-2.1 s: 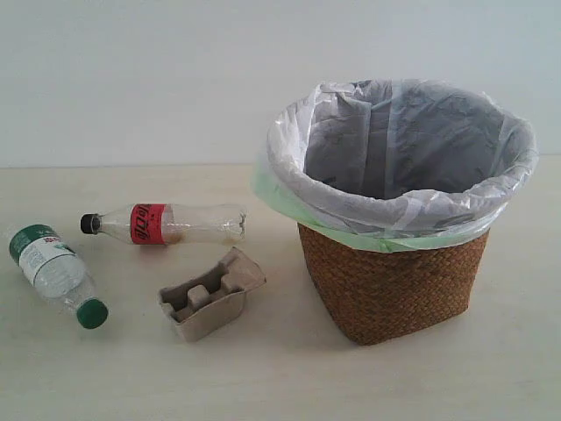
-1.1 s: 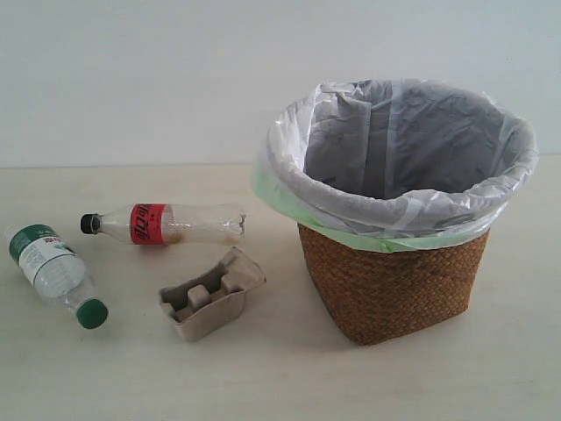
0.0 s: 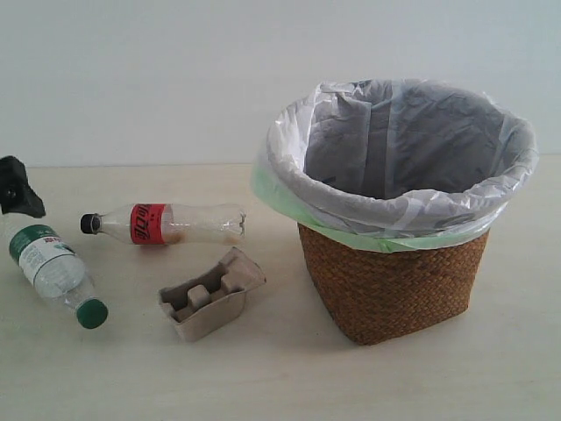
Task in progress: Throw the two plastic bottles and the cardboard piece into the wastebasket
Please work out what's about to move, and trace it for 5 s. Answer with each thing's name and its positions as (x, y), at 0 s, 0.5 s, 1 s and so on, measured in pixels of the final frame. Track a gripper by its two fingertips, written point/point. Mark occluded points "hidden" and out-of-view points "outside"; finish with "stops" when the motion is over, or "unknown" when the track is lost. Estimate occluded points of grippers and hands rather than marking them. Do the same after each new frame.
green-label water bottle: (54, 273) (51, 274) (36, 276) (30, 258) hidden hidden (239, 50) (374, 194) (404, 196) (399, 195) (400, 195)
black robot gripper: (41, 215)/(0, 235) (71, 260)/(7, 291) (72, 265)/(5, 300) (58, 253)/(2, 277) outside outside outside outside (252, 71)/(220, 66) (191, 245)/(173, 232) (227, 313)/(197, 295)

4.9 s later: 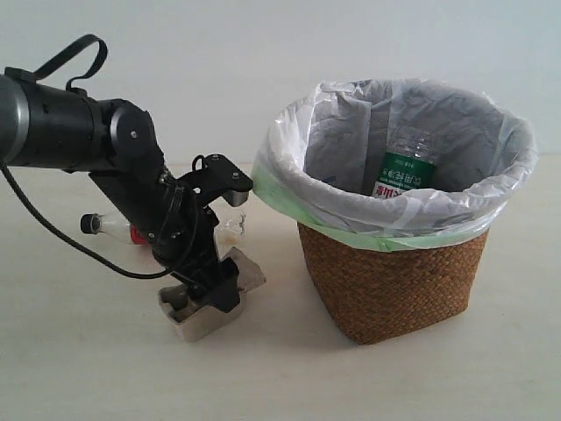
green-label water bottle: (400, 195) (400, 195) (400, 195) (399, 195) (398, 195) (396, 195) (393, 194) (388, 194) (384, 193) (380, 192) (379, 192)
cardboard egg carton piece: (211, 296) (211, 294) (205, 253) (246, 216) (321, 198) (395, 179) hidden hidden hidden hidden hidden
black robot gripper: (231, 310)/(198, 292) (215, 328)/(193, 305) (205, 299)/(188, 276) outside outside outside outside outside (193, 266)/(182, 226) (184, 256)/(174, 223) (186, 252)/(174, 226)

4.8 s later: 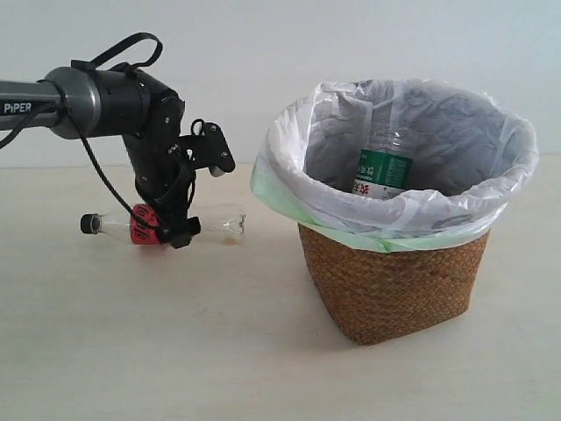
red-label cola bottle: (167, 224) (167, 224) (139, 234) hidden hidden (279, 0) (299, 70) (320, 141) (337, 197) stops
black robot gripper: (178, 246)/(169, 219) (198, 261)/(182, 235) (174, 261)/(168, 235) outside outside outside outside outside outside outside outside

